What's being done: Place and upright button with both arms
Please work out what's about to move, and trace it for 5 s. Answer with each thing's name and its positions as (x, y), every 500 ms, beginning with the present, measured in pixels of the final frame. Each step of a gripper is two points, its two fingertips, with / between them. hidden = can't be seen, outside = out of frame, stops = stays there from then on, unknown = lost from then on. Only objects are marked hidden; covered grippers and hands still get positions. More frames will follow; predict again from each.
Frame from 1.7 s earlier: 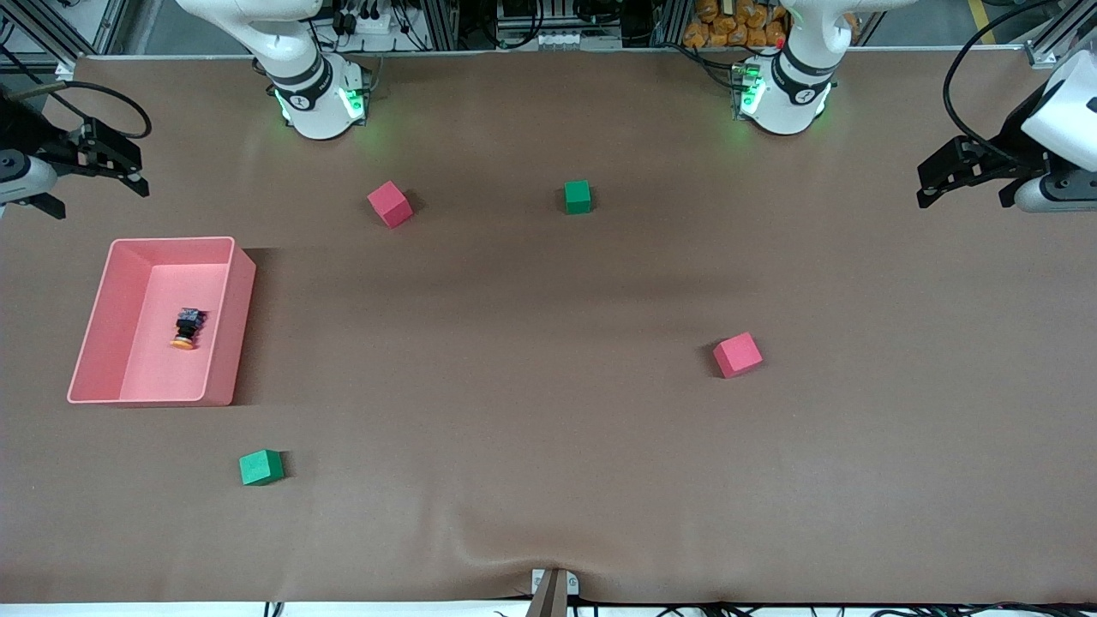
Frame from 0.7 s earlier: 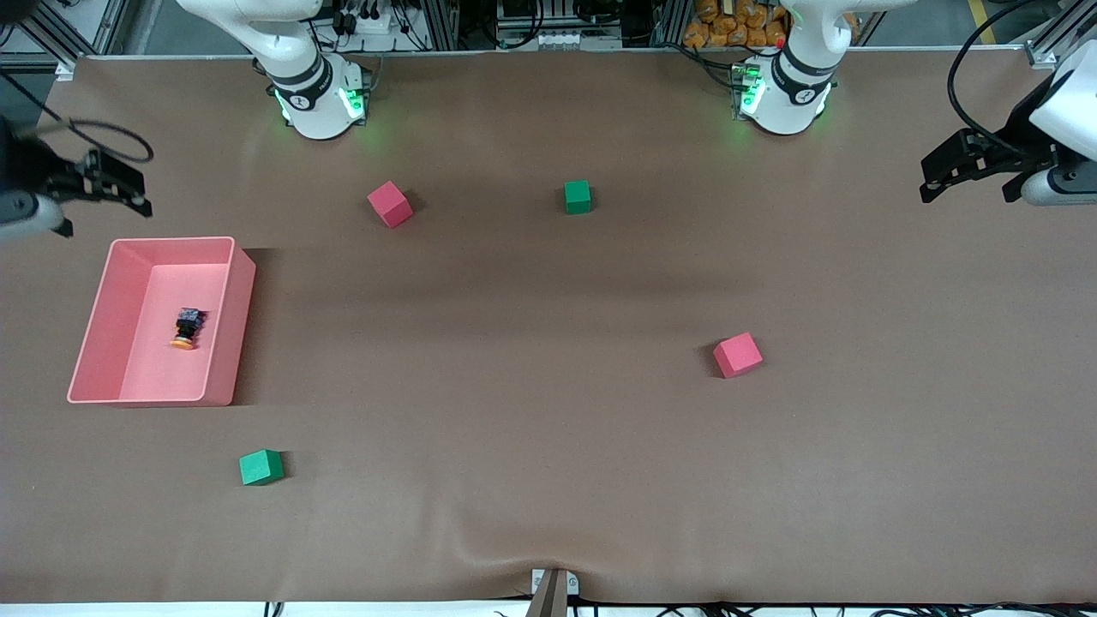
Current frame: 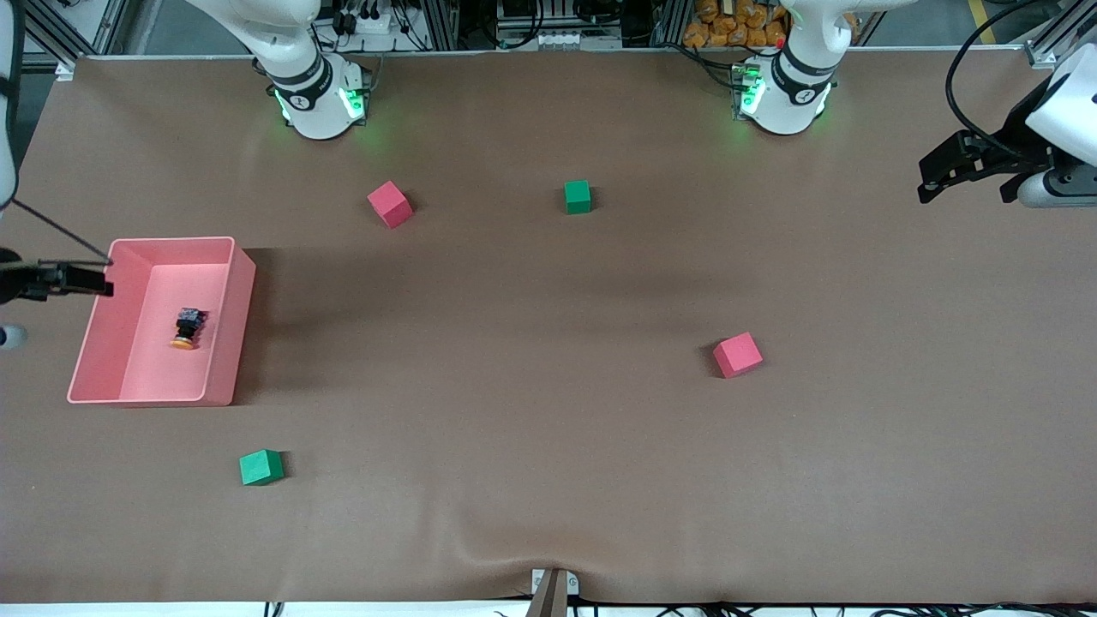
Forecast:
black push button with orange cap: (187, 327) (187, 327) (187, 327) (187, 327) (187, 327) (170, 327) (143, 324) (263, 330) (454, 342) (566, 317) (579, 314)
robot's left gripper: (924, 198)/(1000, 196) (924, 198)/(1000, 196) (923, 199)/(999, 197) (923, 199)/(999, 197) (923, 199)/(998, 197) (922, 199)/(997, 197) (921, 198)/(997, 196) (921, 198)/(997, 196) (893, 213)/(962, 213) (846, 227)/(907, 229) (811, 247)/(864, 248)
robot's right gripper: (47, 295)/(108, 291) (92, 320)/(142, 320) (130, 327)/(174, 328) (153, 332)/(194, 330) (170, 335)/(204, 332) (172, 337)/(186, 335) (127, 331)/(143, 328) (232, 336)/(250, 335) (439, 350)/(457, 348) (560, 319)/(576, 316) (567, 321)/(584, 317)

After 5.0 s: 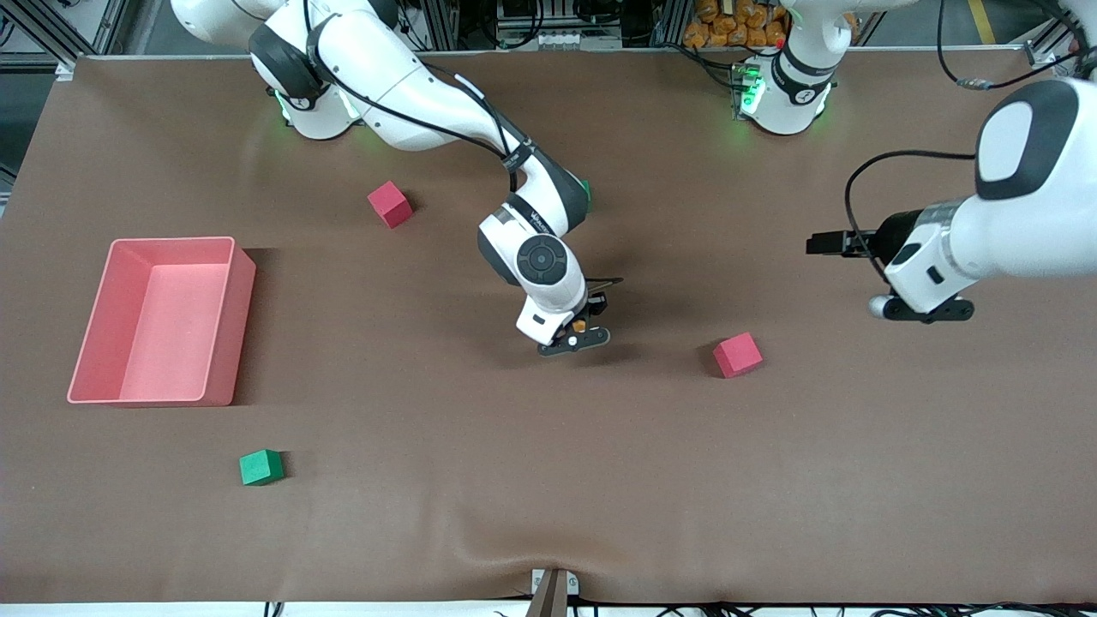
robot's left gripper: (808, 248)/(861, 250) (764, 257)/(813, 261) (700, 272)/(749, 276) (618, 278)/(666, 278) (574, 296)/(619, 295) (552, 305)/(595, 304) (550, 307)/(591, 305) (556, 309)/(594, 306) (556, 309)/(590, 306) (561, 308)/(586, 306) (560, 311)/(580, 309)
robot's right gripper: (566, 321)/(585, 317) (547, 338)/(593, 327) (400, 385)/(453, 390) (183, 369)/(235, 389) (88, 275)/(149, 293) (92, 217)/(154, 231) (70, 213)/(138, 220) (59, 213)/(130, 217) (61, 210)/(134, 213) stops

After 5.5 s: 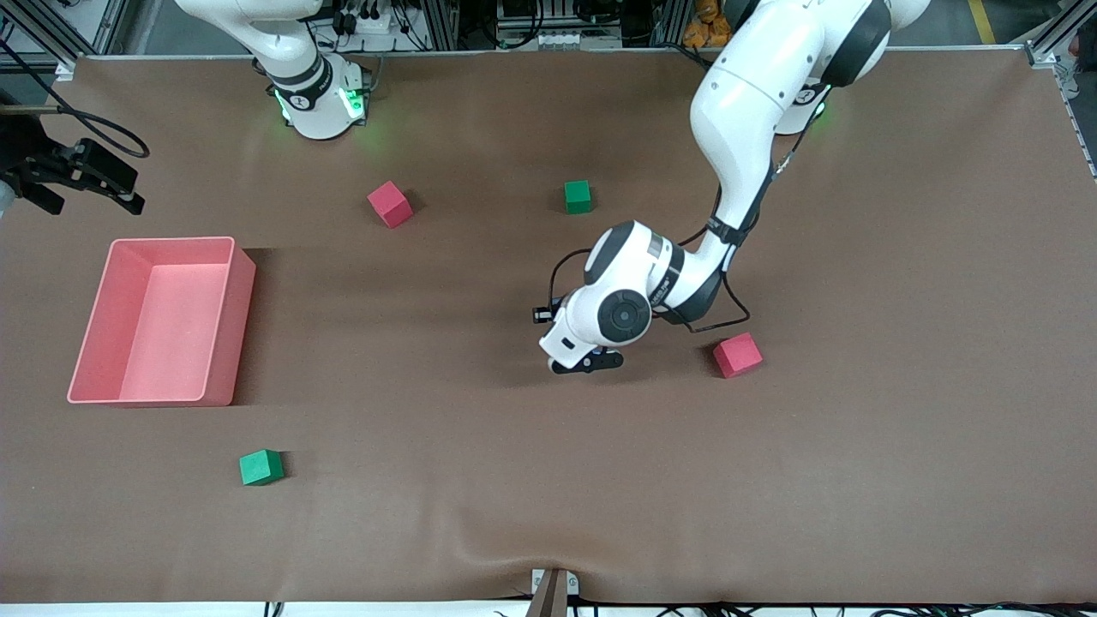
robot's left gripper: (547, 313)/(568, 311) (533, 329)/(555, 325) (510, 346)/(532, 342) (498, 344)/(520, 340) (492, 345)/(514, 342) (494, 347)/(515, 345) (497, 346)/(517, 346) (500, 345)/(520, 345) (493, 341)/(525, 340) (476, 314)/(519, 308) (470, 268)/(514, 254)

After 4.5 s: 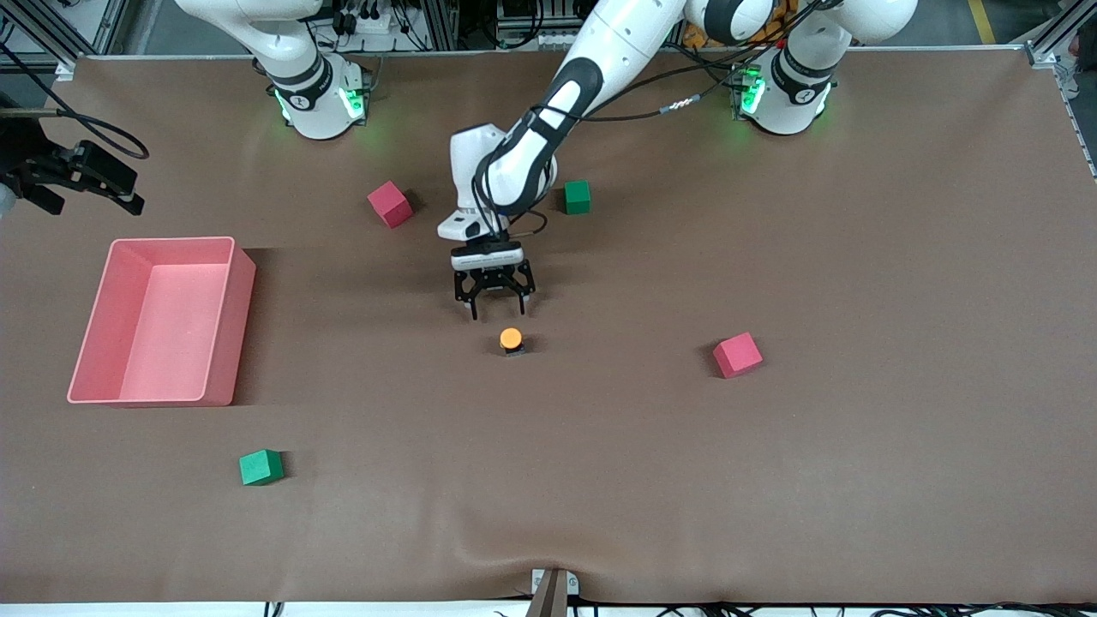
robot's left gripper: (476, 317)/(520, 312) (471, 271)/(515, 257) (475, 241)/(527, 227) (595, 221)/(660, 203) (739, 219)/(813, 211) (880, 230)/(958, 225) (896, 232)/(974, 228) (915, 238)/(993, 232) (919, 225)/(997, 220) (911, 203)/(987, 198) (918, 206)/(993, 200)

